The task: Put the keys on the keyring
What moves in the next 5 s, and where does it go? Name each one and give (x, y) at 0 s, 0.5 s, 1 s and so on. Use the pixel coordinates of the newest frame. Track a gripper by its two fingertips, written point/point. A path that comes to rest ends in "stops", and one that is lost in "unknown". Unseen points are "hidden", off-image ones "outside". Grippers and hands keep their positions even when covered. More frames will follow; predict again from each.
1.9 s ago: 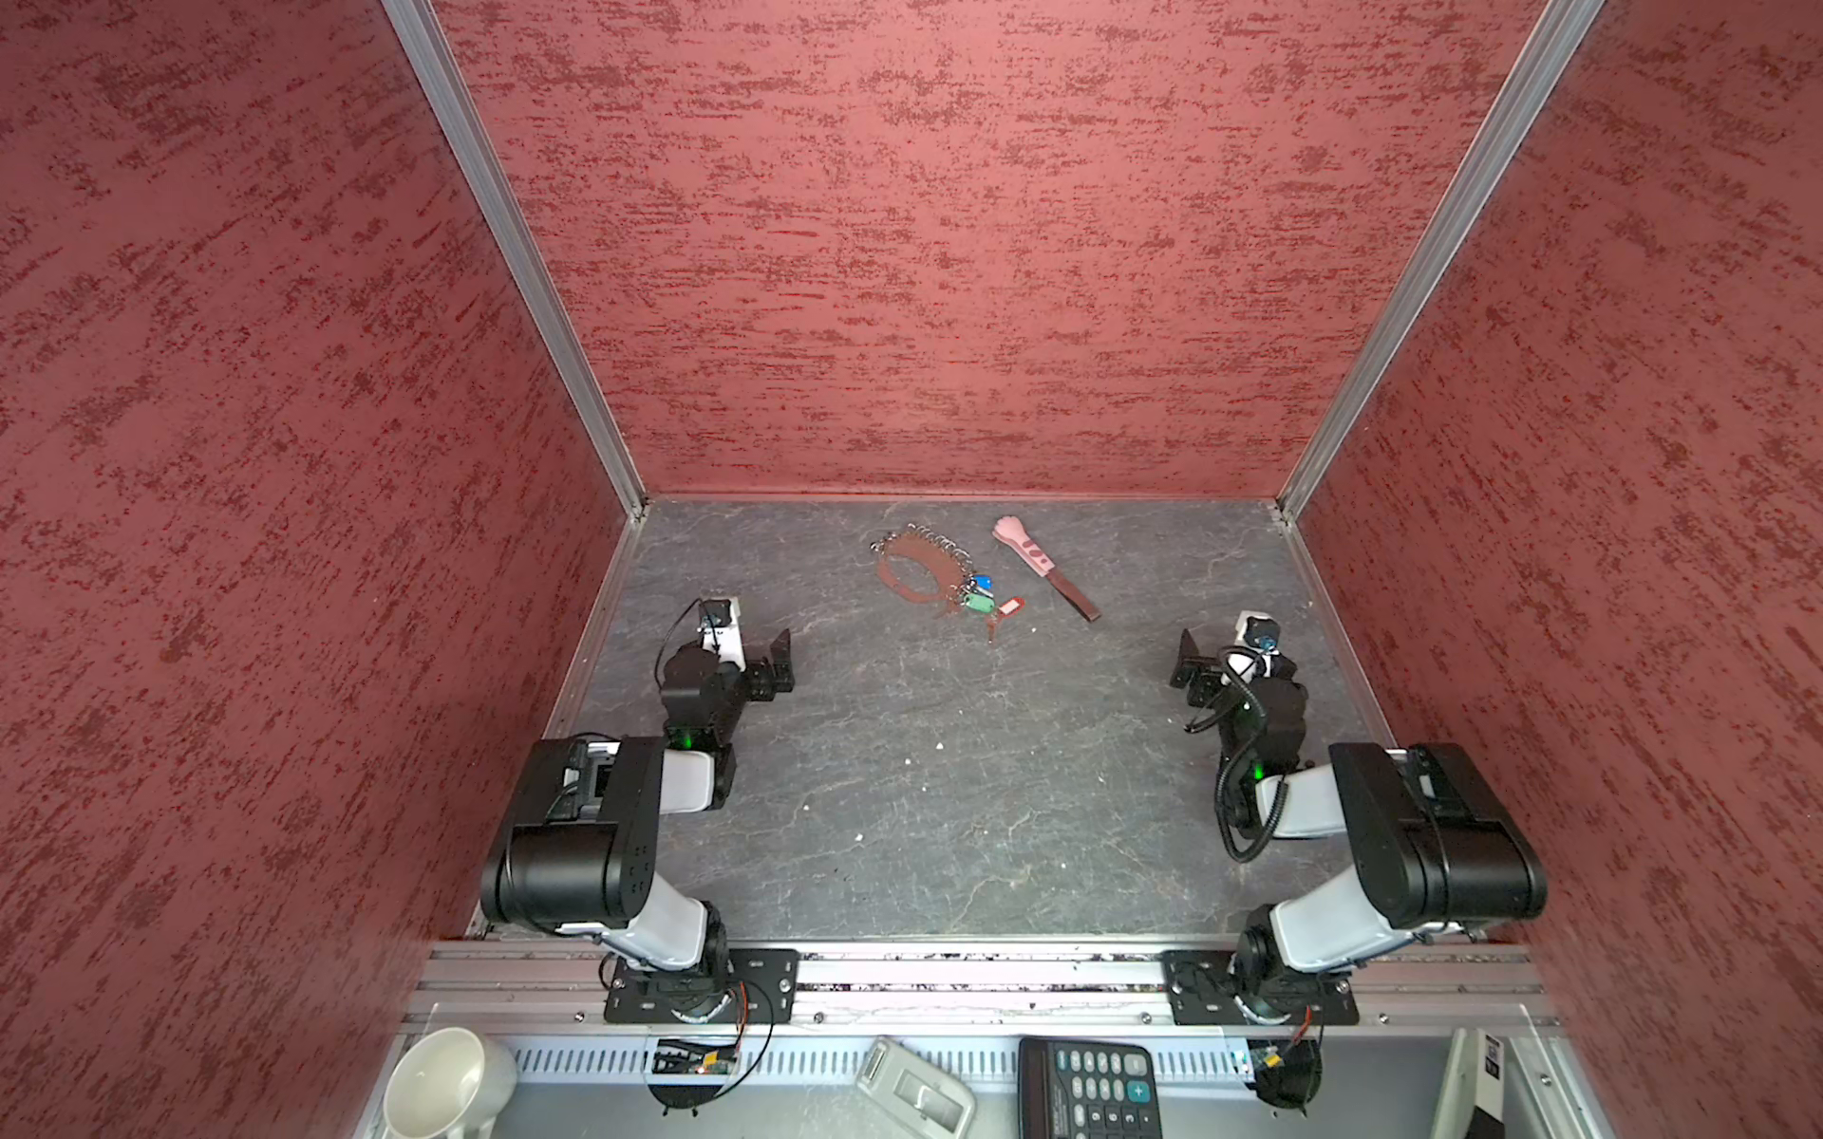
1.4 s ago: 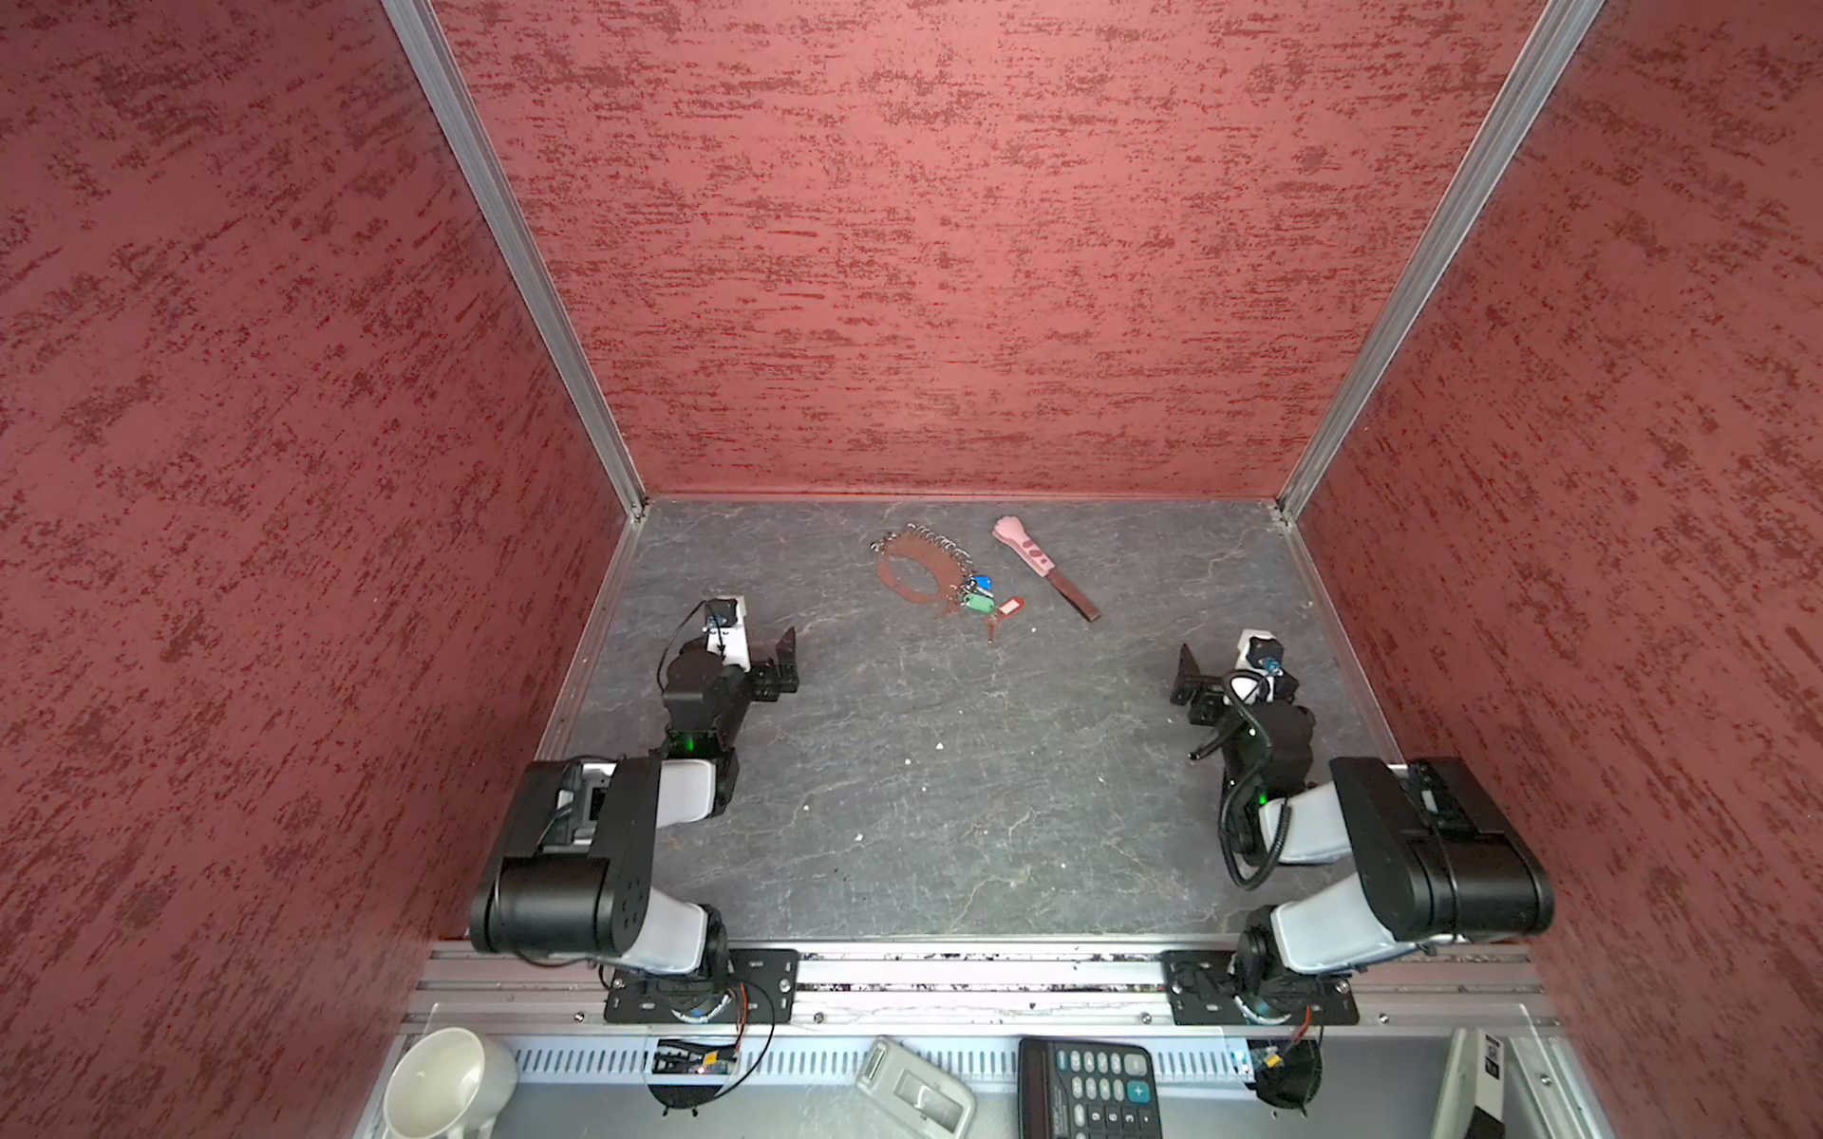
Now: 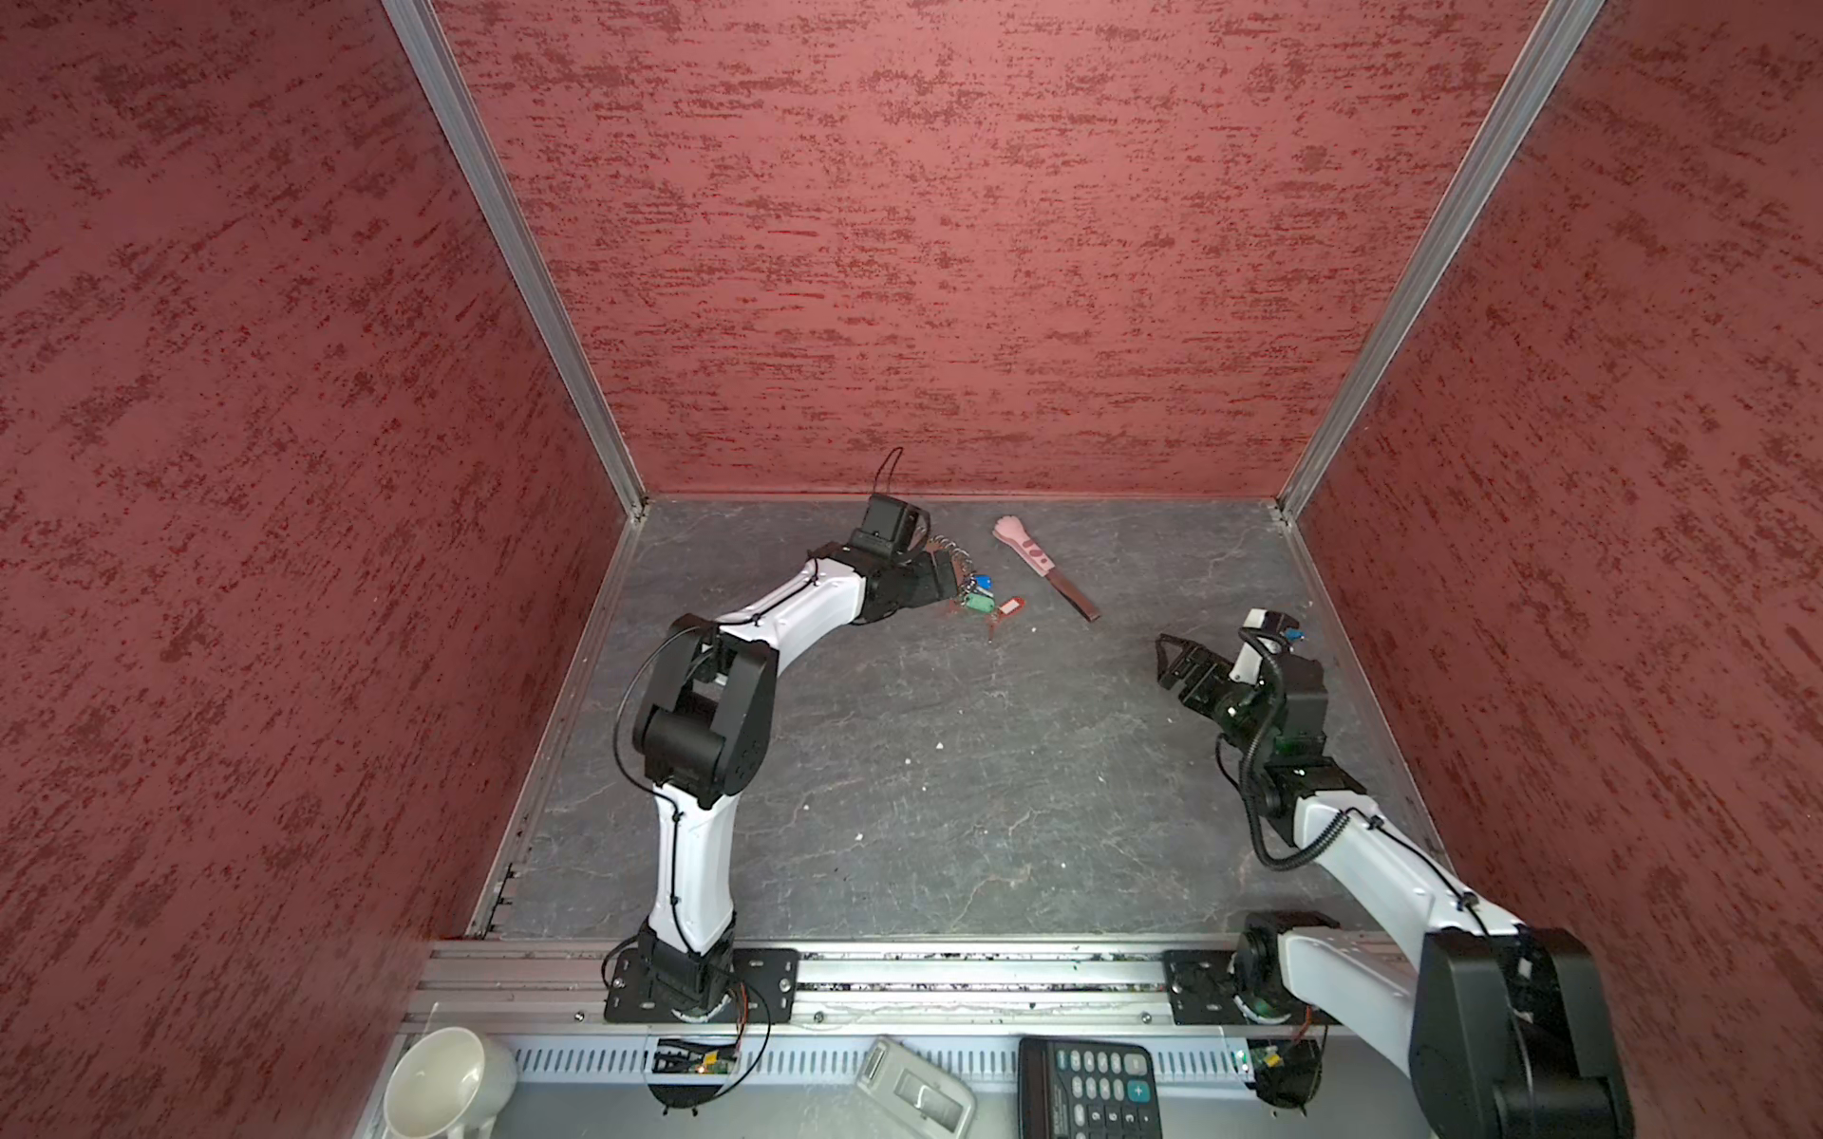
brown keyring holder with green and blue tagged keys: (931, 572) (935, 576) (916, 604) (886, 678) (886, 732) (886, 732) (886, 732) (886, 732) (865, 737) stops
robot's left gripper: (894, 596)/(951, 579) (924, 571)/(978, 554) (916, 601)/(970, 583) (881, 702)/(941, 684) (856, 723)/(925, 713) (861, 737)/(928, 737) (857, 778)/(917, 783) (871, 741)/(931, 739) (855, 773)/(905, 774) (822, 815)/(858, 811) (815, 772)/(866, 758)
robot's right gripper: (1160, 637)/(1209, 664) (1152, 636)/(1198, 661) (1151, 636)/(1197, 661) (1158, 637)/(1206, 662) (1154, 643)/(1204, 665) (1153, 644)/(1203, 665) (1151, 646)/(1202, 668) (1149, 647)/(1199, 669) (1147, 648)/(1196, 670) (1146, 650)/(1195, 672) (1083, 609)/(1134, 626)

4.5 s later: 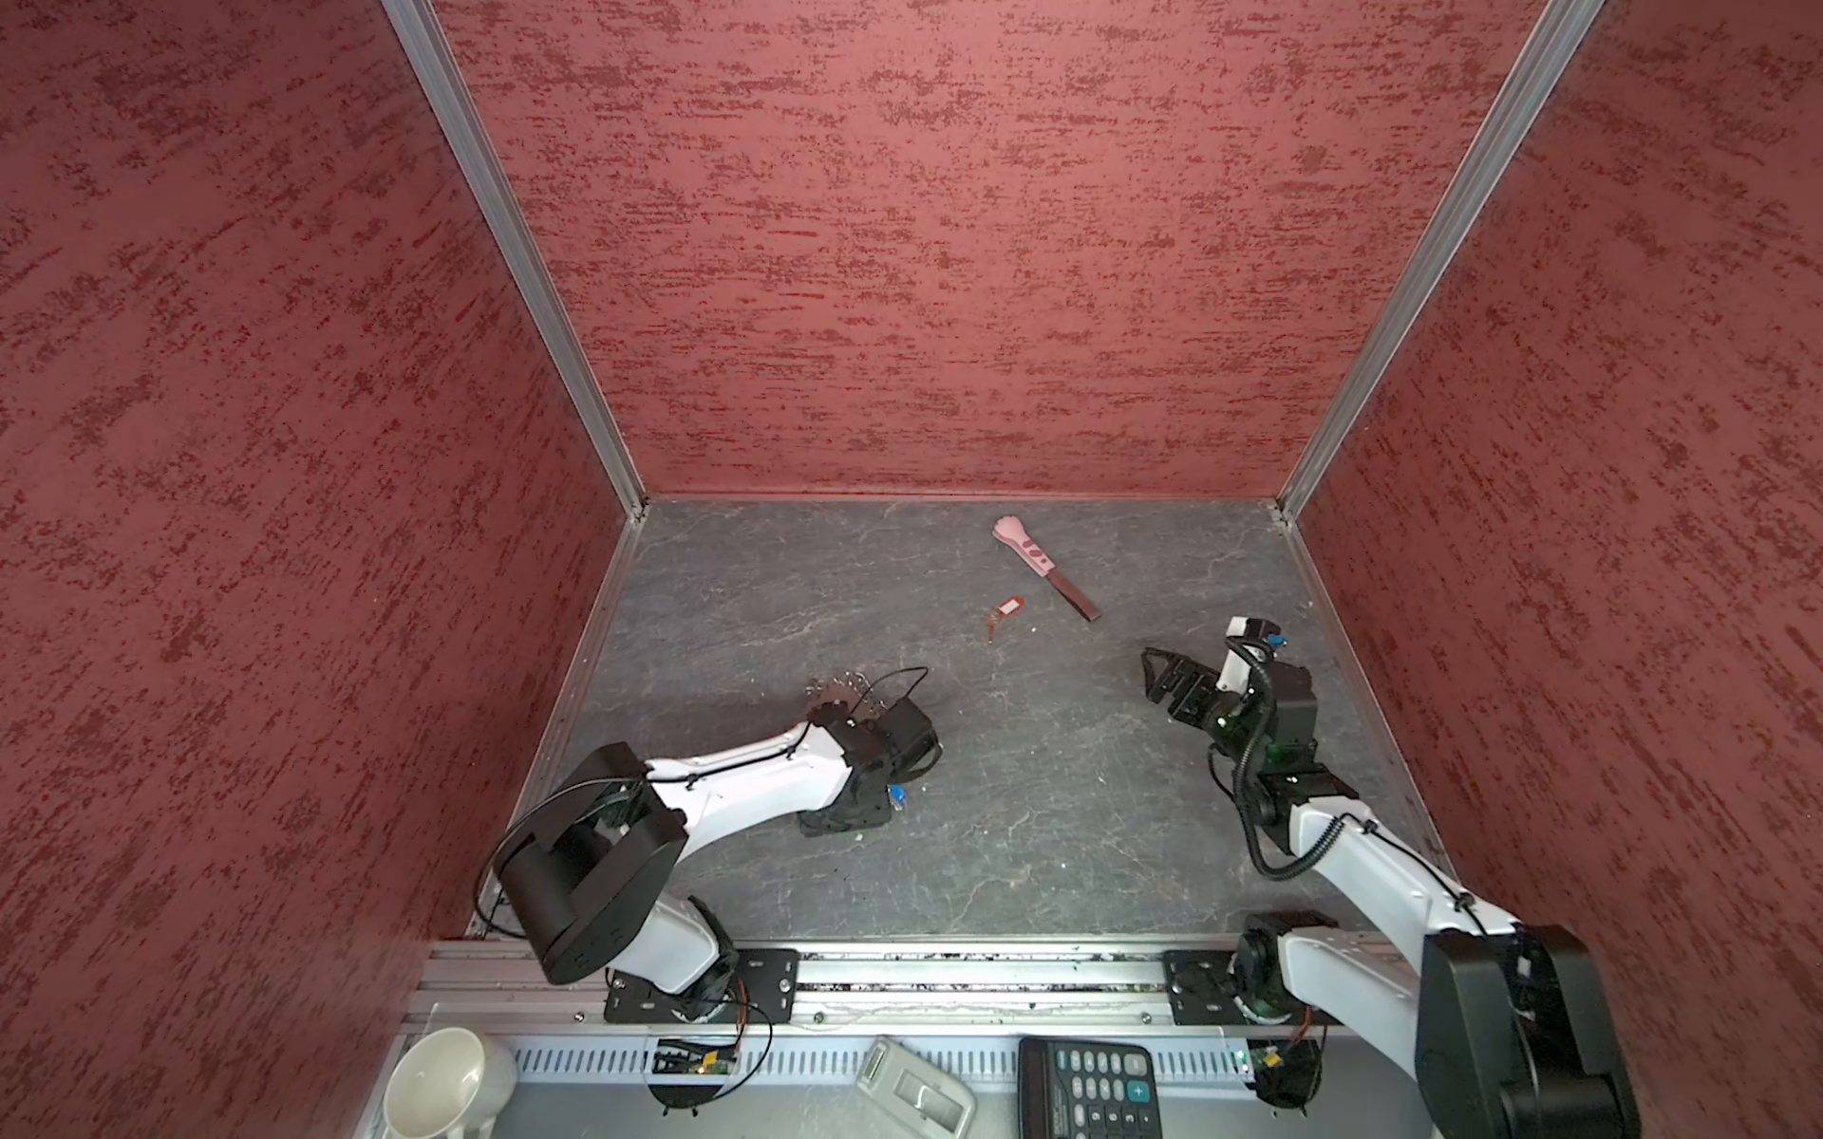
key with red tag: (1003, 612) (1003, 612) hidden hidden hidden hidden (1060, 757) stops
robot's left gripper: (821, 815)/(858, 811) (811, 770)/(863, 756) (767, 749)/(831, 740) (773, 749)/(838, 745) (773, 746)/(839, 742) (792, 754)/(855, 753) (845, 779)/(901, 785) (860, 783)/(906, 788) (856, 793)/(892, 792) (874, 787)/(894, 787) (894, 776)/(909, 776)
robot's right gripper: (1145, 650)/(1195, 672) (1075, 605)/(1126, 622) (982, 587)/(1024, 598) (961, 594)/(1000, 604) (961, 615)/(999, 625) (999, 728)/(1041, 735) (1040, 690)/(1092, 696) (1053, 716)/(1105, 720) stops

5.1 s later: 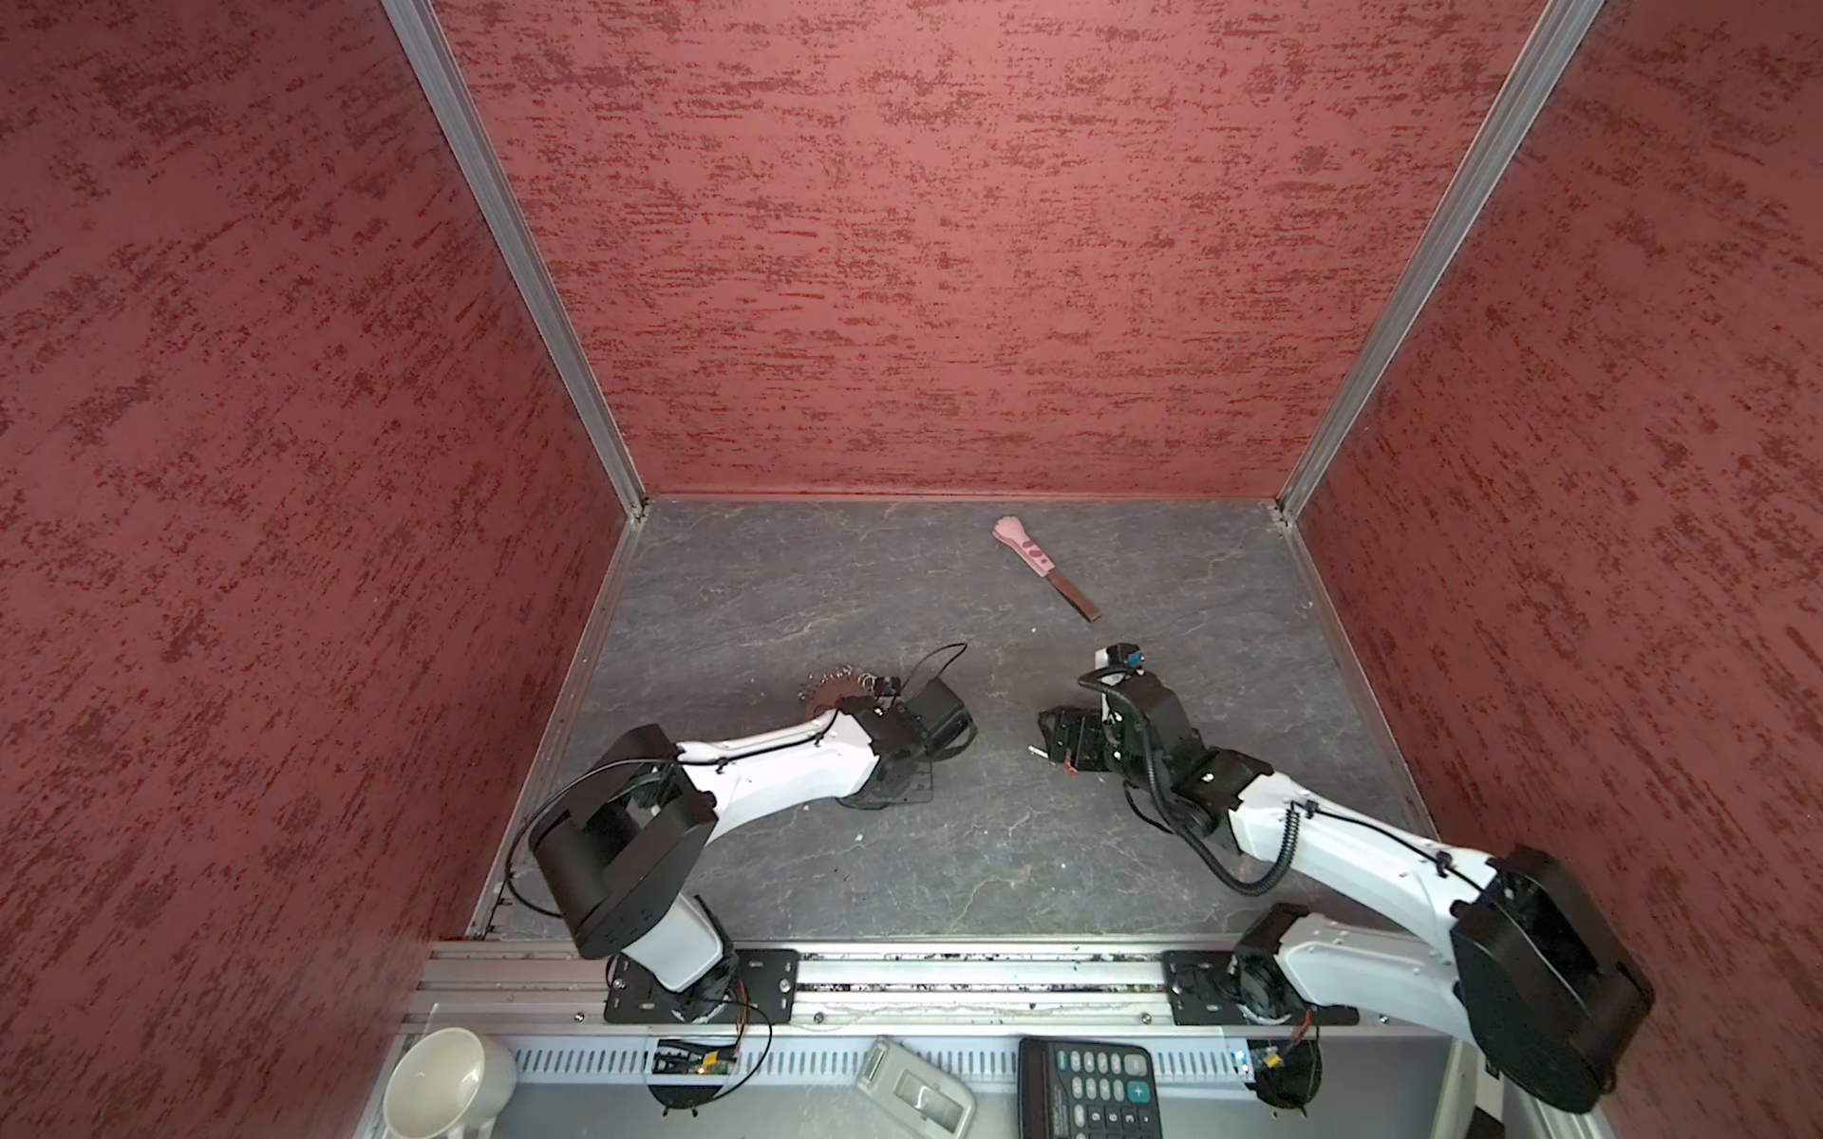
brown keyring holder with green and blue tagged keys: (852, 726) (858, 725) (872, 725) (852, 733) (852, 738) (852, 738) (852, 738) (852, 738) (852, 752) (852, 774) (909, 734)
robot's left gripper: (882, 783)/(897, 783) (874, 760)/(905, 756) (873, 758)/(898, 756) (850, 785)/(871, 781) (875, 754)/(900, 752) (879, 766)/(899, 772) (872, 769)/(888, 775) (872, 765)/(883, 770) (874, 764)/(878, 766) (875, 752)/(876, 752) (930, 702)/(930, 703)
robot's right gripper: (1040, 716)/(1097, 721) (1037, 715)/(1094, 720) (1037, 712)/(1095, 718) (1036, 714)/(1094, 719) (1035, 716)/(1093, 720) (1035, 715)/(1093, 720) (1036, 713)/(1094, 718) (1036, 714)/(1094, 718) (1036, 714)/(1094, 718) (1037, 714)/(1095, 718) (1024, 704)/(1068, 693)

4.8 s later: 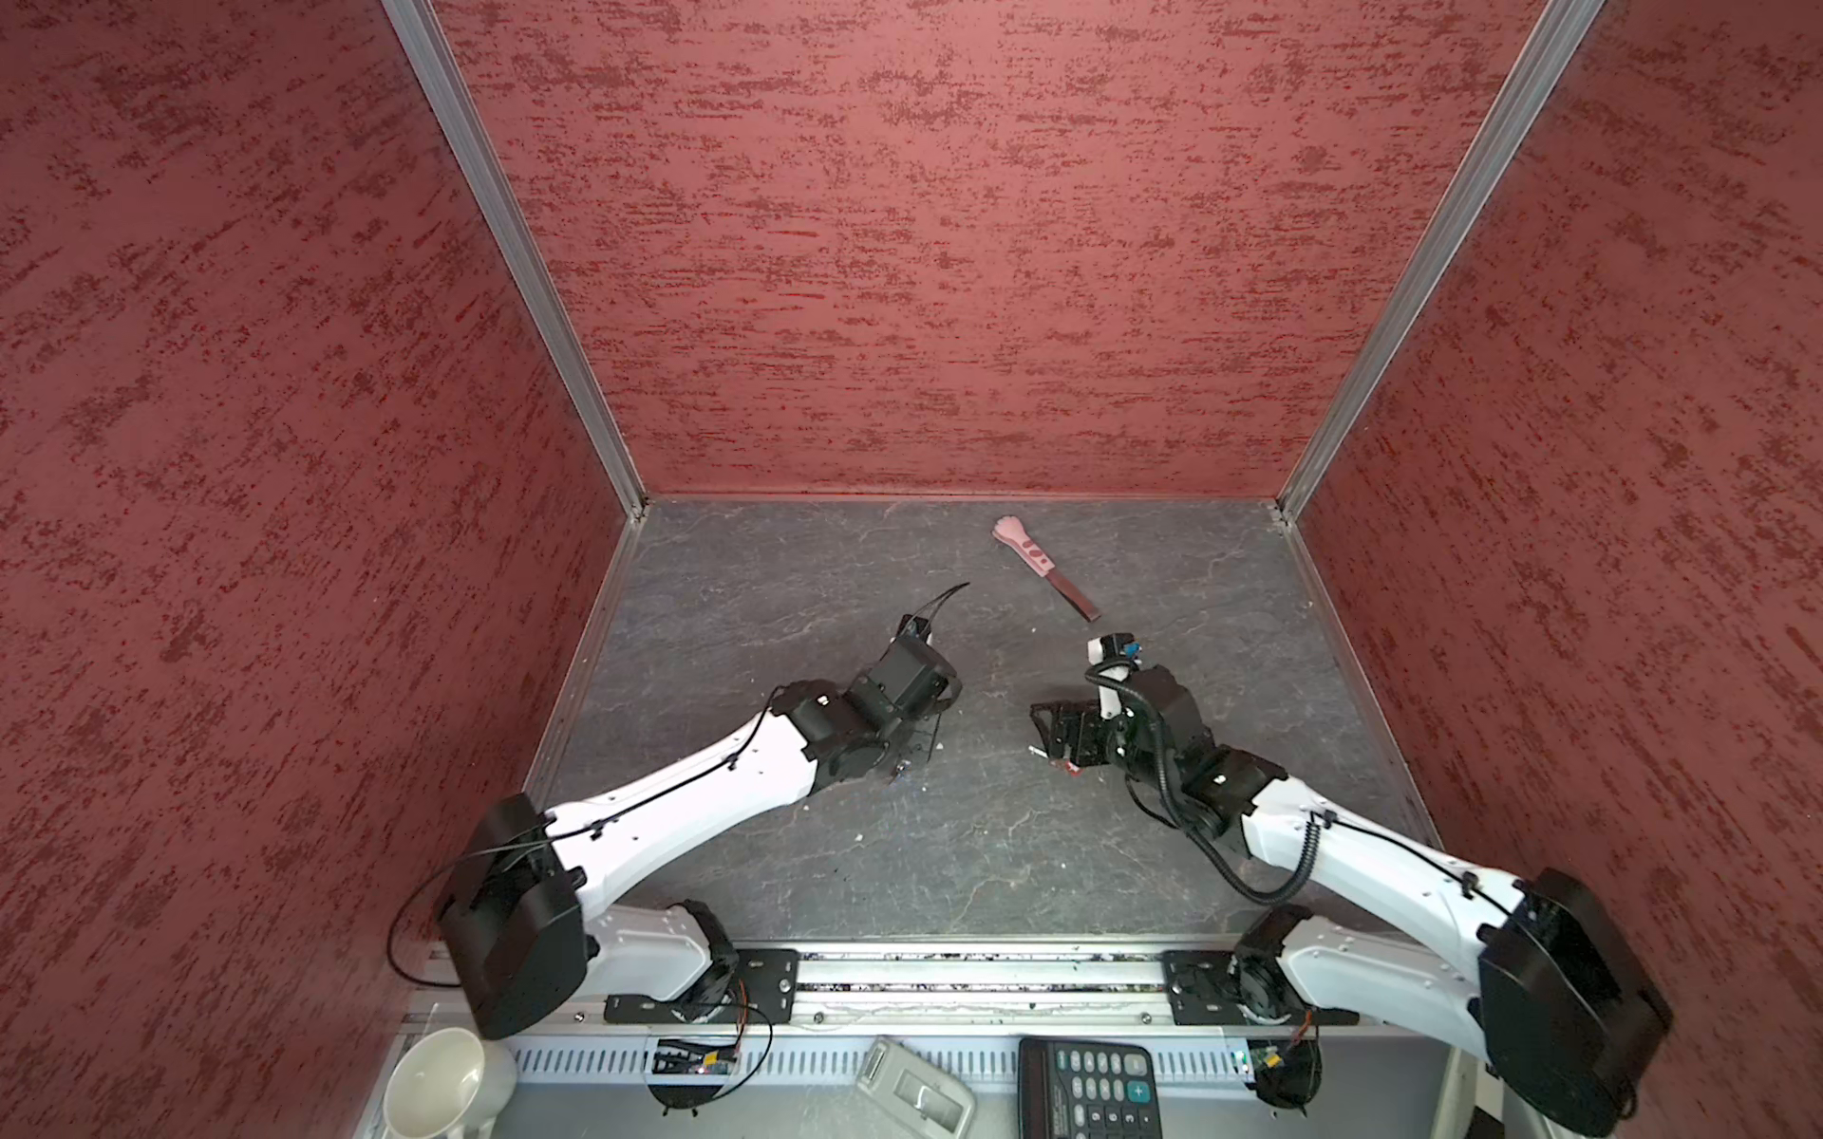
brown keyring holder with green and blue tagged keys: (900, 738) (926, 730) (946, 738) stops
robot's left gripper: (910, 710)/(911, 710) (956, 706)/(957, 707) stops
robot's right gripper: (1031, 709)/(1084, 705) (1014, 717)/(1041, 702) (984, 748)/(1004, 733) (971, 752)/(995, 739) (952, 757)/(976, 743) (945, 751)/(961, 740) (949, 753)/(961, 746) (954, 748)/(963, 744) (957, 748)/(961, 747) (970, 745)/(970, 745) (974, 743)/(974, 743)

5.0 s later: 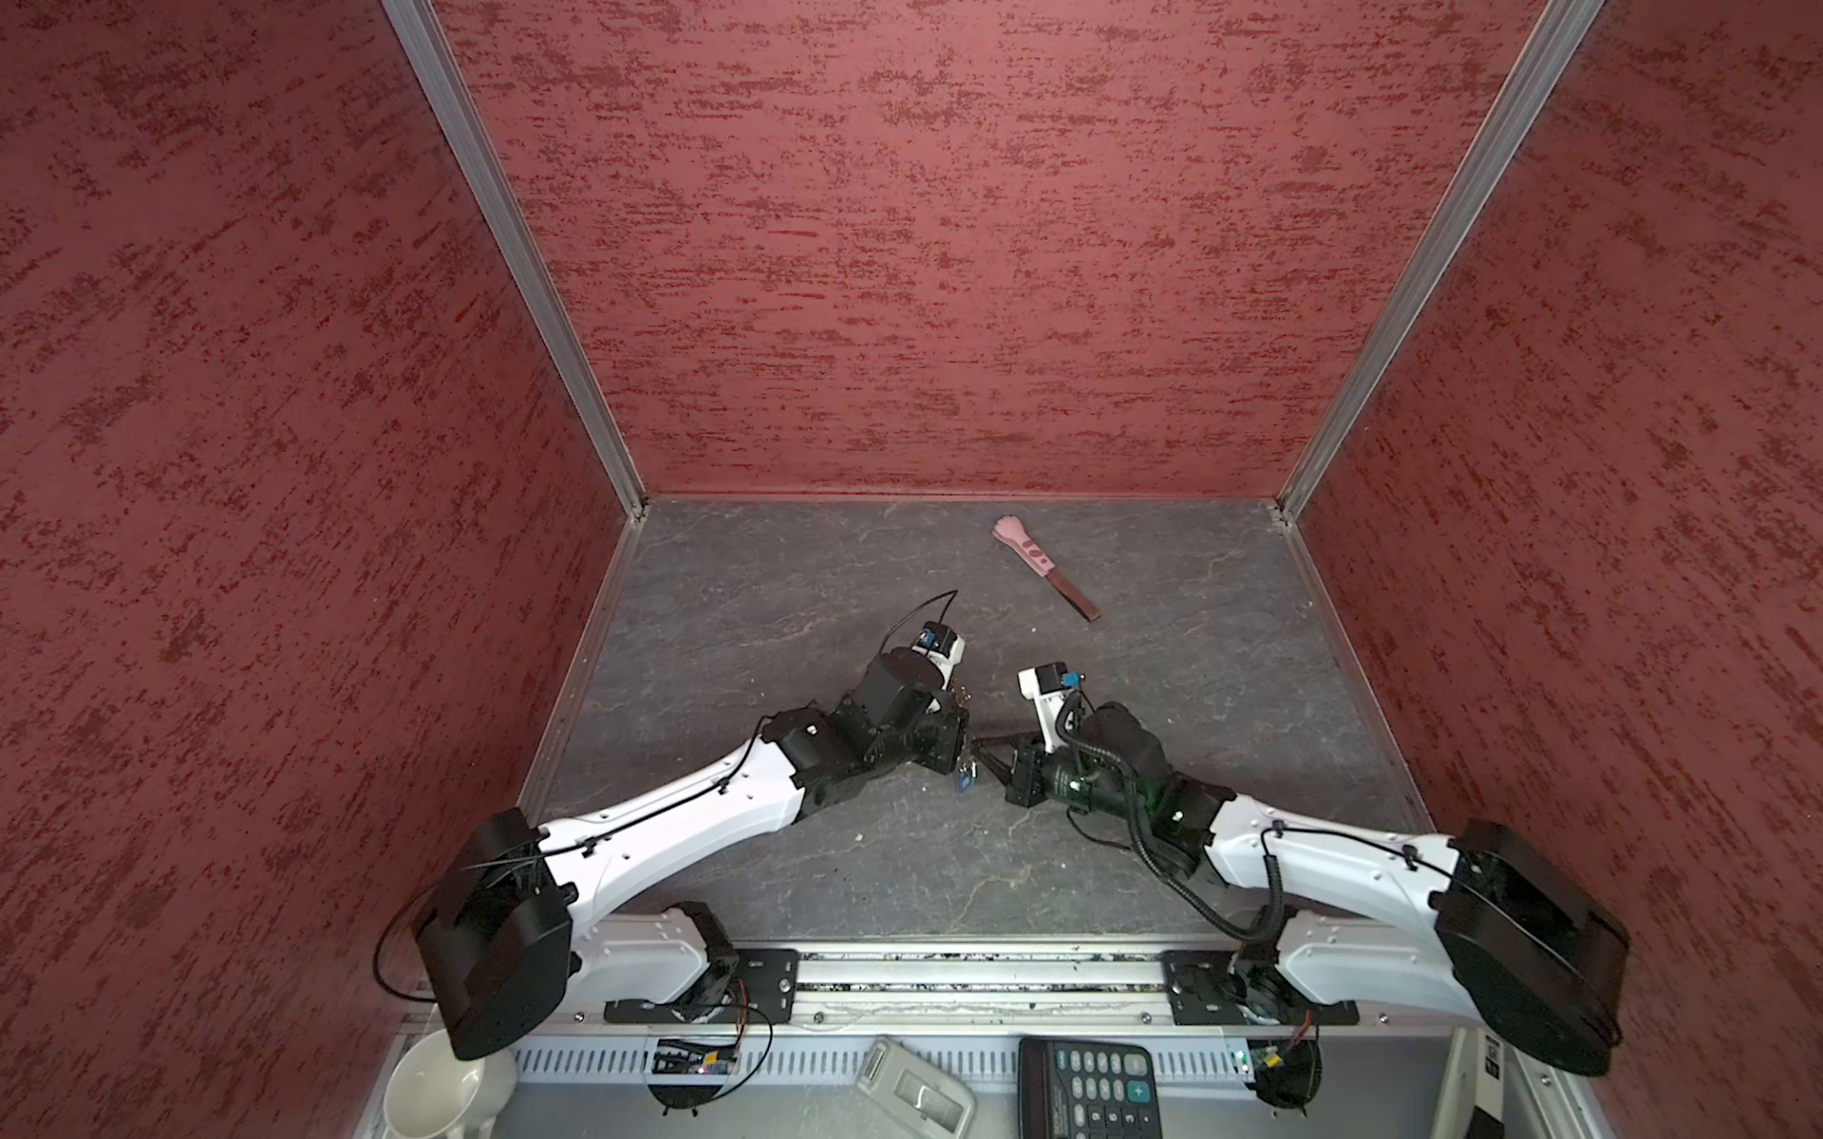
robot's left gripper: (961, 715)/(962, 716) (965, 719)/(965, 719) (963, 717)/(964, 717) (945, 715)/(969, 727) (955, 744)/(969, 762) (973, 738)/(980, 751) (973, 732)/(981, 744) (981, 732)/(984, 737) stops
robot's right gripper: (974, 743)/(974, 743) (962, 748)/(967, 748) (967, 746)/(968, 746) (978, 730)/(978, 730) (979, 718)/(980, 718) (980, 726)/(980, 727) (980, 727)/(980, 728) (983, 724)/(984, 725) (984, 721)/(985, 722) (984, 718)/(985, 718) (981, 707)/(998, 716)

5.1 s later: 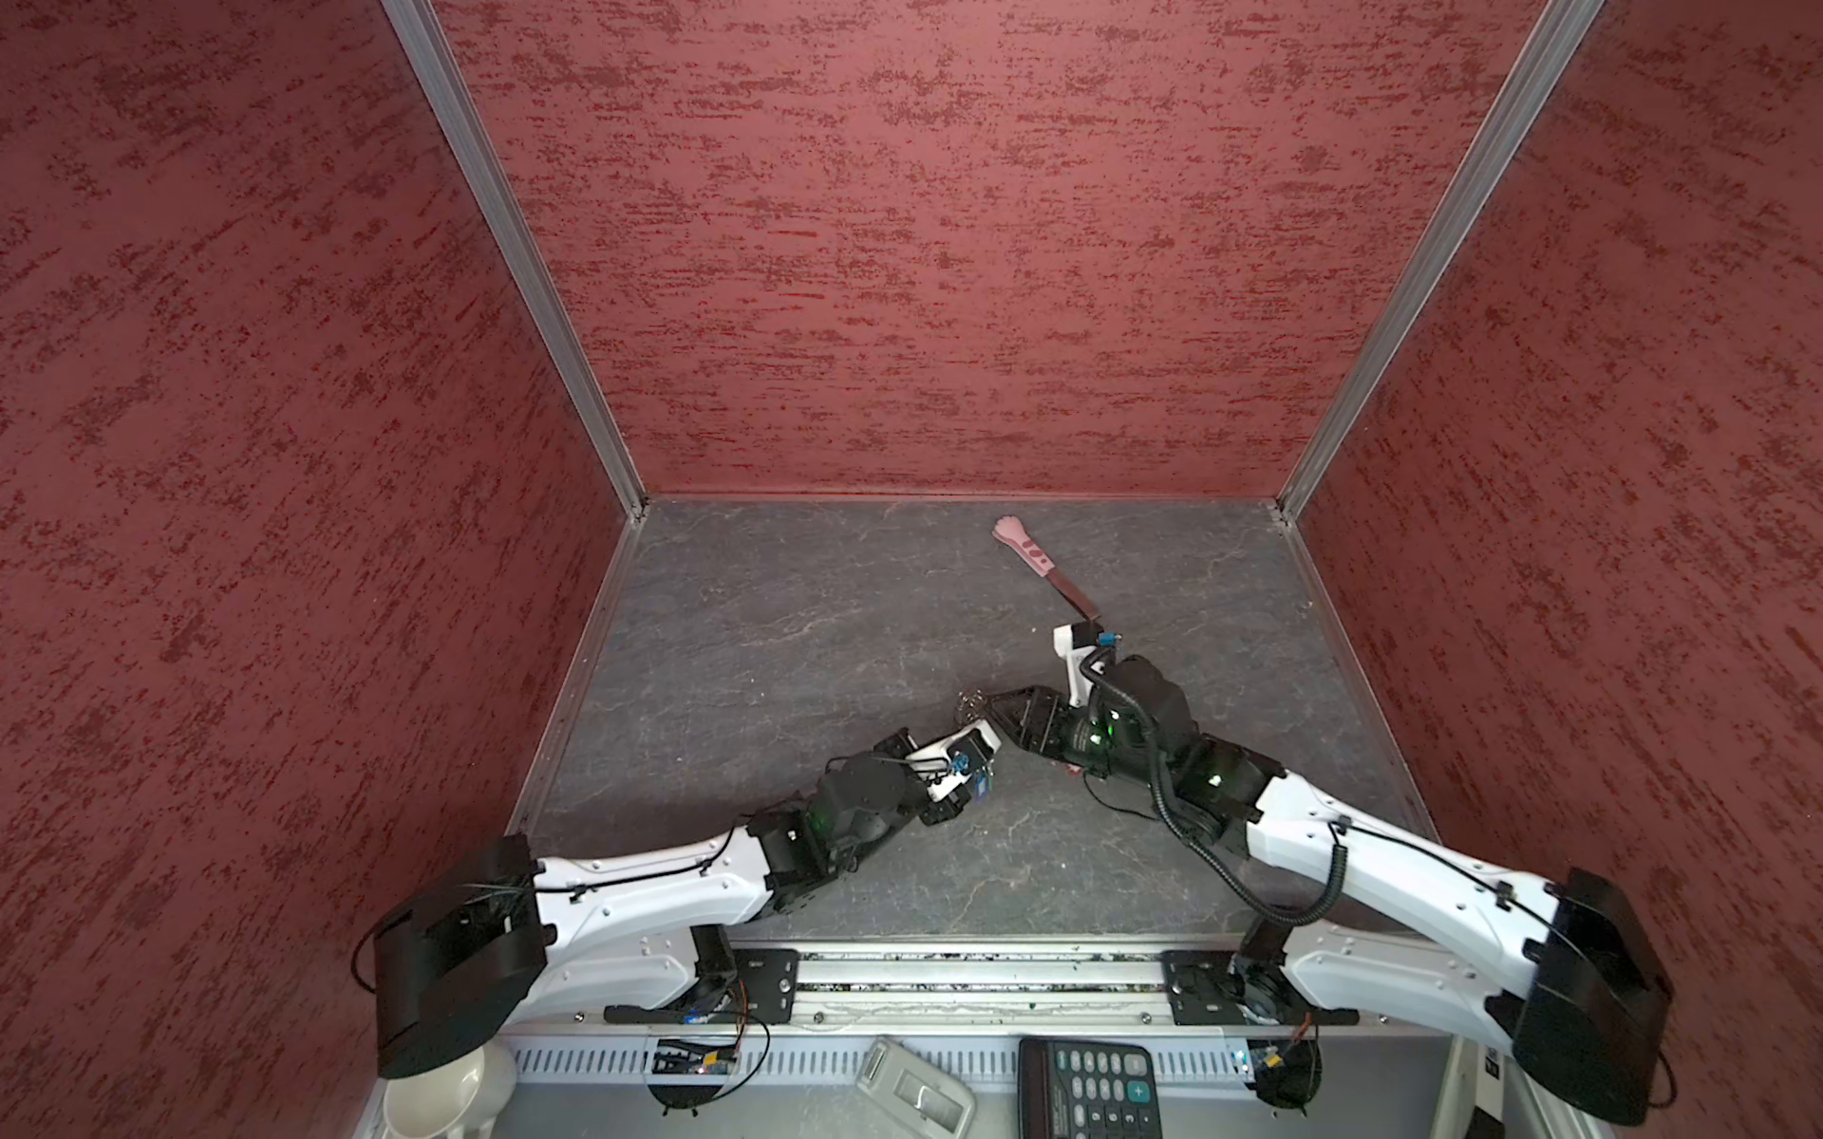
brown keyring holder with green and blue tagged keys: (974, 738) (972, 754) (974, 775) (974, 775) (974, 781) (974, 790) (974, 807) (973, 808) (972, 794) (972, 786) (966, 800)
robot's left gripper: (974, 729)/(974, 729) (974, 765)/(974, 765) (975, 777)/(975, 778) (975, 776)/(975, 776) (977, 780)/(978, 781) (978, 783)/(978, 783) (980, 794)/(980, 795) (982, 798)/(982, 798) (963, 767)/(969, 788) (949, 754)/(959, 778) (960, 775)/(966, 796)
robot's right gripper: (988, 699)/(1006, 705) (1013, 749)/(1038, 720) (996, 775)/(1009, 745) (996, 775)/(1008, 749) (994, 756)/(1009, 731) (997, 782)/(1007, 750) (989, 804)/(993, 780) (988, 797)/(989, 793) (984, 768)/(984, 768) (977, 764)/(977, 764) (975, 782)/(975, 782)

